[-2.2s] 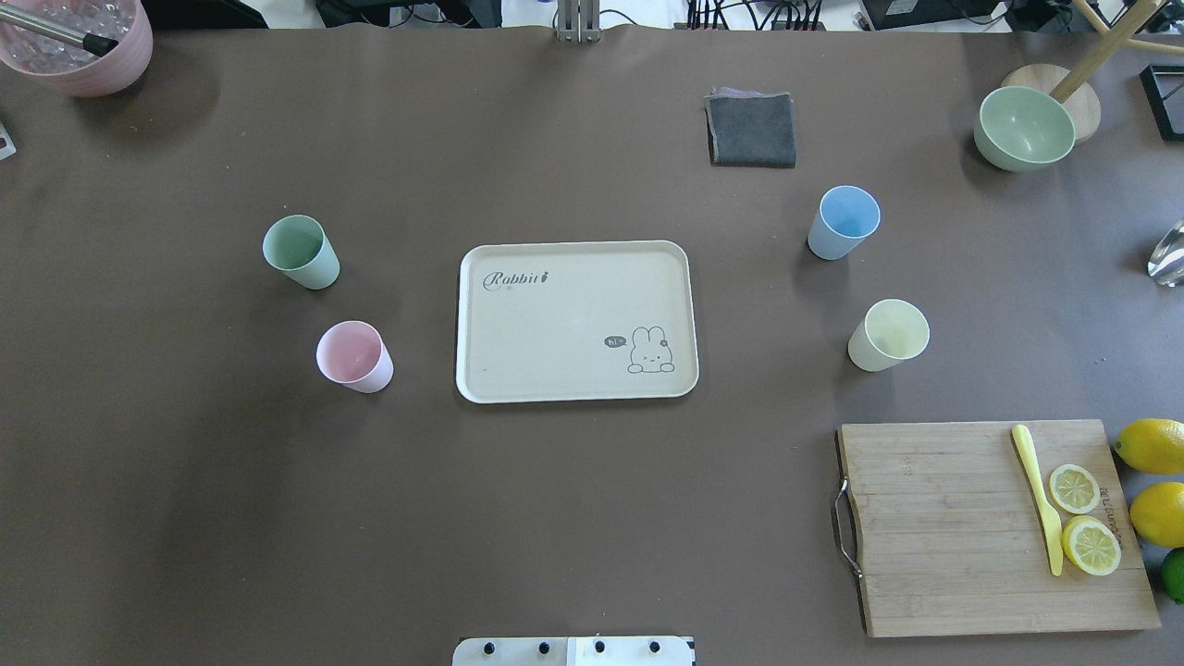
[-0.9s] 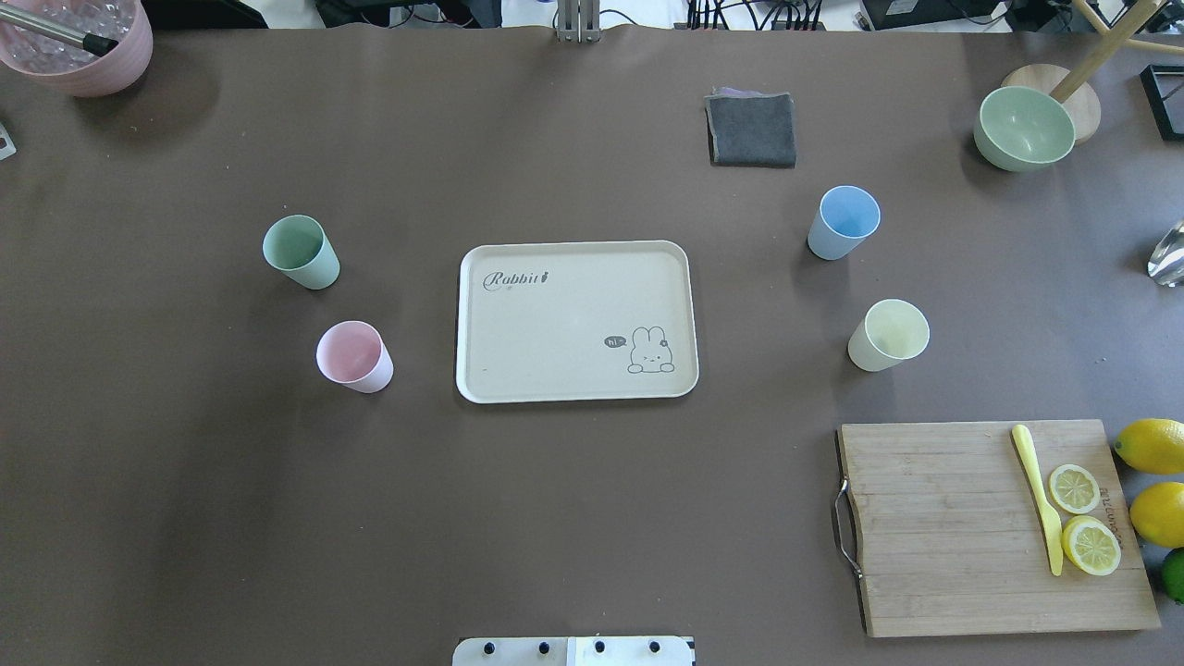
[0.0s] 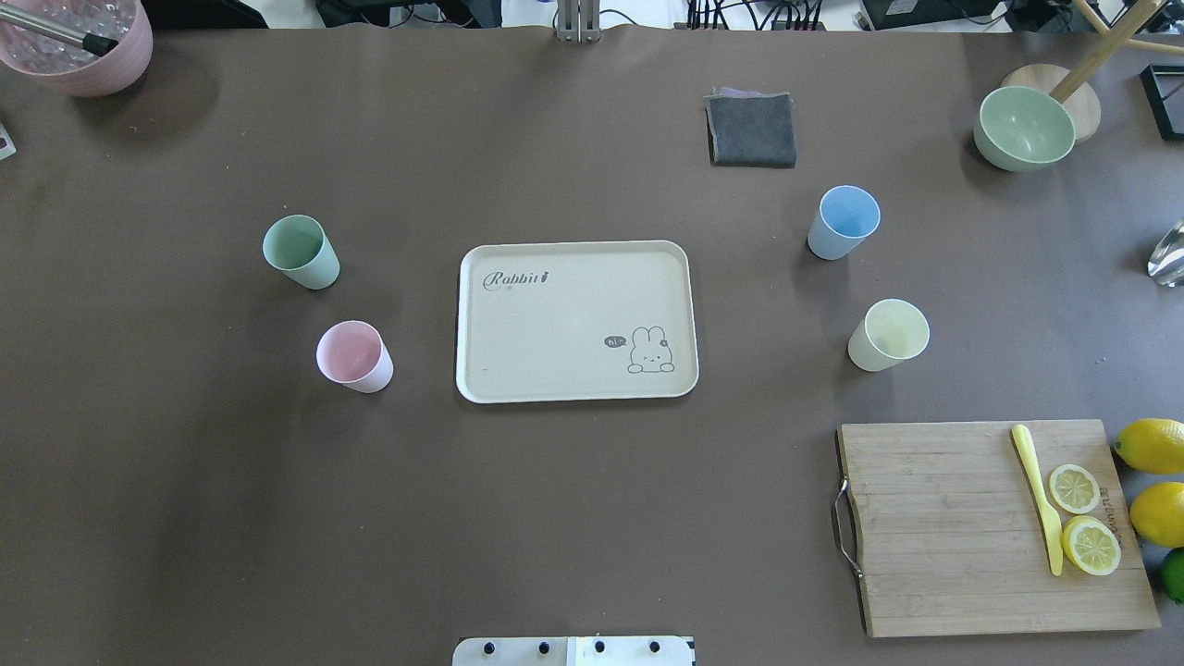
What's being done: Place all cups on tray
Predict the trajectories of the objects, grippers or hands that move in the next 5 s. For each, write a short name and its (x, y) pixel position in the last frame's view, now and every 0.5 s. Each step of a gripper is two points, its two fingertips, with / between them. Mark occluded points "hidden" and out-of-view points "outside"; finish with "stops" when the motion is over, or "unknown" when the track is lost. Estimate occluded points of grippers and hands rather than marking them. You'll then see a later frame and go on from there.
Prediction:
pale yellow cup: (888, 335) (888, 335) (888, 335) (888, 335) (888, 335) (888, 335) (888, 335) (883, 337) (838, 329) (743, 307) (679, 309)
robot's right gripper: outside outside outside (1021, 241)/(1092, 239) (897, 300)/(965, 298) (889, 324)/(956, 322) (890, 334)/(950, 331) (900, 341)/(914, 341) (887, 323)/(889, 323) (772, 303)/(775, 303) (685, 322)/(688, 322)

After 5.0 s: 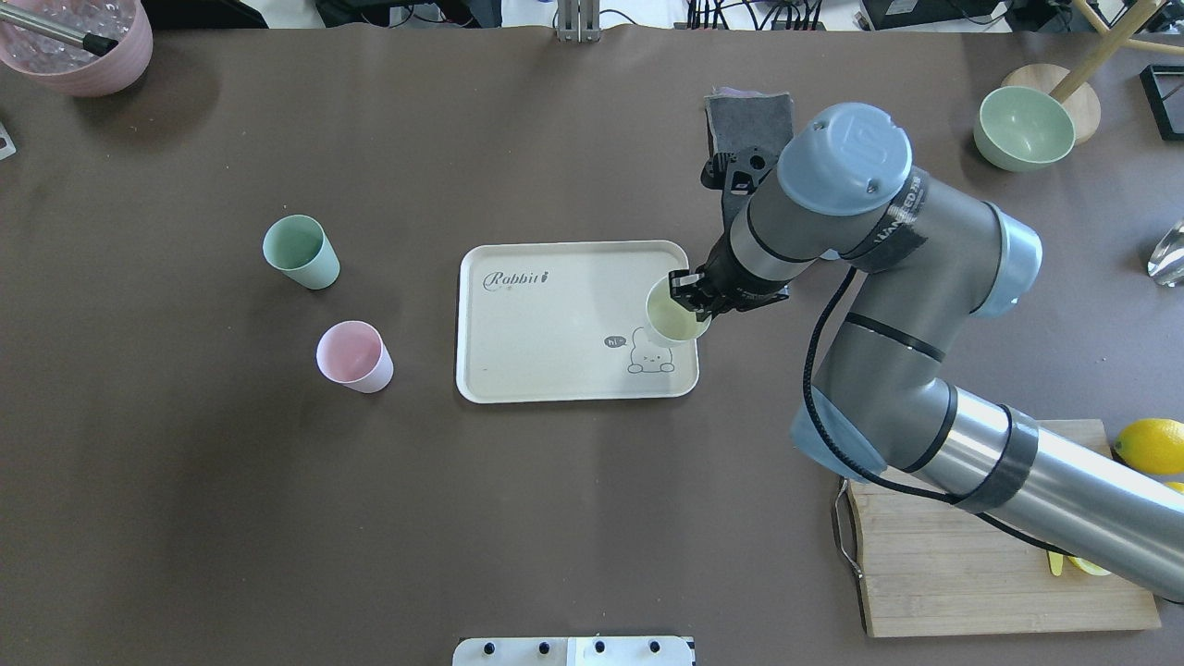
pale yellow cup: (677, 309) (650, 340) stops
pink cup: (355, 357) (355, 357) (355, 357) (355, 357) (355, 357) (355, 357) (357, 357) (365, 355) (407, 334) (475, 321) (507, 326)
robot's left gripper: outside outside (10, 230)/(83, 216) (71, 263)/(145, 248) (176, 326)/(250, 313) (271, 344)/(341, 333) (301, 360)/(353, 352) (337, 360)/(339, 359) (373, 341)/(375, 341) (456, 319)/(458, 319) (482, 333)/(484, 333)
robot's right gripper: (684, 323)/(686, 323) (672, 340)/(675, 340) (670, 341)/(675, 341) (651, 331)/(694, 334) (669, 273)/(740, 283) (719, 232)/(792, 241) (746, 220)/(818, 228) (780, 215)/(852, 219) (823, 207)/(894, 208) (854, 208)/(925, 206) (870, 210)/(941, 208)

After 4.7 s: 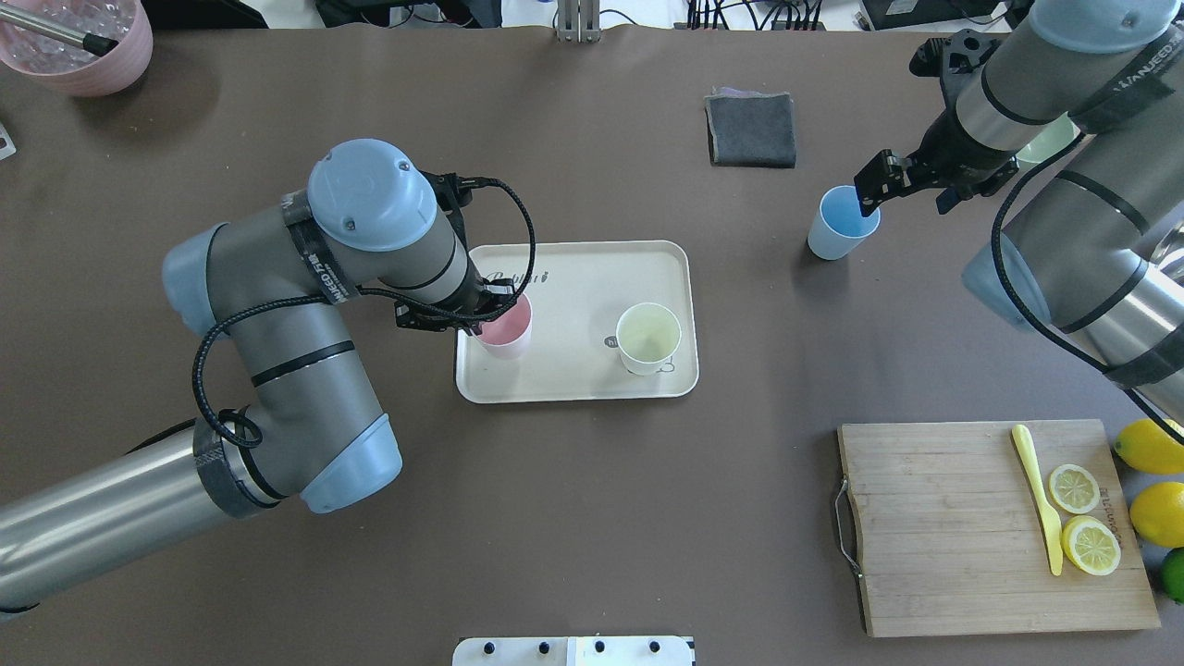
blue cup: (844, 222) (844, 222) (844, 222) (844, 222) (844, 222) (842, 222) (814, 225) (743, 228) (661, 231) (639, 239) (638, 242)
robot's left gripper: (473, 327)/(475, 327) (486, 335)/(488, 335) (468, 336)/(509, 329) (431, 338)/(505, 326) (413, 328)/(489, 315) (378, 293)/(458, 283) (321, 243)/(402, 238) (256, 189)/(339, 190) (177, 161)/(259, 171) stops
robot's right gripper: (865, 209)/(936, 207) (872, 211)/(943, 208) (878, 214)/(949, 210) (878, 218)/(949, 215) (862, 220)/(928, 216) (846, 236)/(905, 230) (834, 234)/(846, 233) (773, 213)/(775, 214) (683, 233)/(686, 233) (660, 248)/(664, 248) (638, 234)/(694, 241)

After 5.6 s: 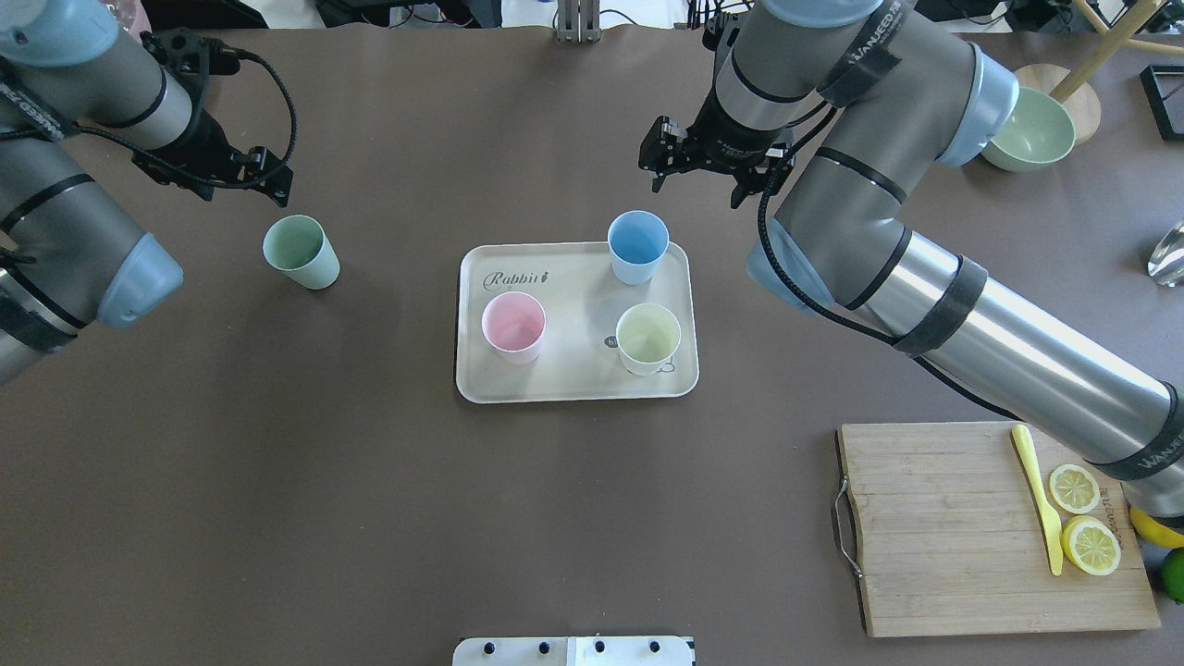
green cup: (302, 252) (302, 252) (304, 248) (333, 215) (396, 213) (464, 235) (477, 243) (490, 252) stops
robot's left gripper: (212, 193)/(281, 200) (231, 242)/(295, 249) (267, 254)/(292, 257) (294, 226)/(296, 227) (366, 197)/(368, 197) (454, 253)/(456, 252) (471, 261)/(473, 261) (474, 261)/(478, 260) (434, 223)/(492, 215) (263, 163)/(337, 166) outside/(53, 140)
robot's right gripper: (658, 187)/(729, 201) (688, 154)/(761, 171) (713, 143)/(786, 160) (756, 143)/(832, 158) (859, 144)/(938, 154) (897, 150)/(976, 156) (902, 152)/(980, 158) (903, 155)/(981, 161) (911, 154)/(990, 159) (1001, 173)/(1080, 171) (1155, 221)/outside

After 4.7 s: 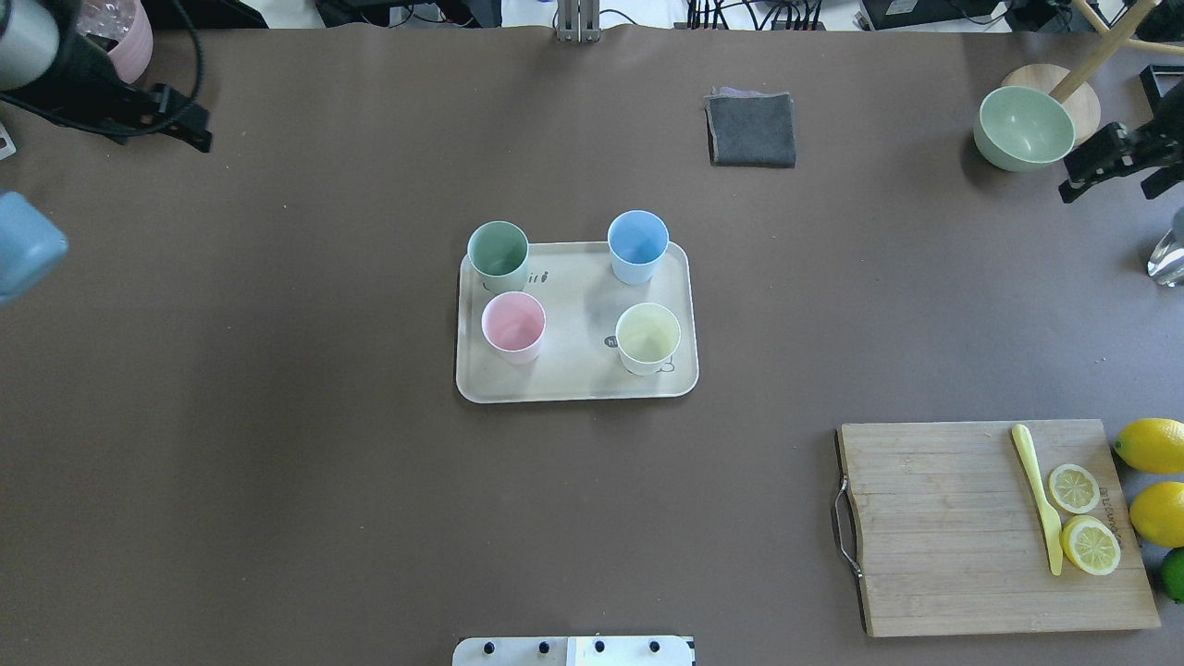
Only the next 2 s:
robot's left gripper: (129, 137)/(207, 146) outside outside outside outside
robot's right gripper: (1065, 195)/(1143, 191) outside outside outside outside

